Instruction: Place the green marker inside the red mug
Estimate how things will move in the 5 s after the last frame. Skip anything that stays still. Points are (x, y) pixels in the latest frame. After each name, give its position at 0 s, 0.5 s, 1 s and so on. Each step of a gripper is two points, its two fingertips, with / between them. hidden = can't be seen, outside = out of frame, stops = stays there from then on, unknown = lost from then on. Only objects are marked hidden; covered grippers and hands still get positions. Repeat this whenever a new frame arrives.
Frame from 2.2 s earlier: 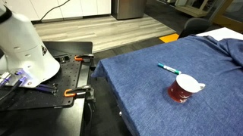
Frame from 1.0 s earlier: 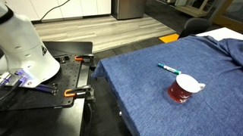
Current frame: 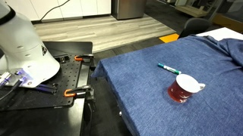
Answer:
gripper: (222, 13)/(203, 6) (200, 25)/(193, 15) (190, 35)/(189, 24) (178, 47)/(180, 38) (175, 57)/(177, 48) (175, 57)/(177, 48) (175, 60)/(177, 51) (175, 66)/(177, 57) (172, 71)/(175, 62) (172, 72)/(174, 63) (172, 73)/(174, 66)

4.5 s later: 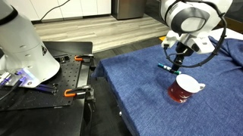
green marker: (169, 69) (170, 69) (170, 69) (170, 68) (174, 62) (176, 54) (175, 48) (174, 48) (181, 50) (191, 51) (202, 52)
gripper: (172, 72)/(174, 63) (172, 73)/(174, 65) (173, 71)/(173, 69) (173, 71)/(174, 68) (177, 64)/(178, 62) (180, 56)/(180, 54) (181, 48)/(180, 46) (179, 50)/(179, 48) (185, 52)/(185, 50) (195, 52)/(195, 50) (206, 52)/(207, 50)

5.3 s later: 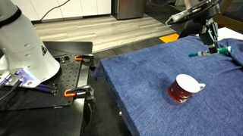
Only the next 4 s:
green marker: (210, 52) (217, 52) (213, 55) (209, 60) (202, 68) (203, 74) (189, 86) stops
gripper: (214, 52)/(215, 50) (218, 51)/(220, 50) (212, 54)/(215, 53) (208, 58)/(211, 58) (200, 67)/(203, 67) (202, 73)/(206, 73) (195, 80)/(203, 79) (198, 72)/(212, 70) (215, 52)/(233, 48)

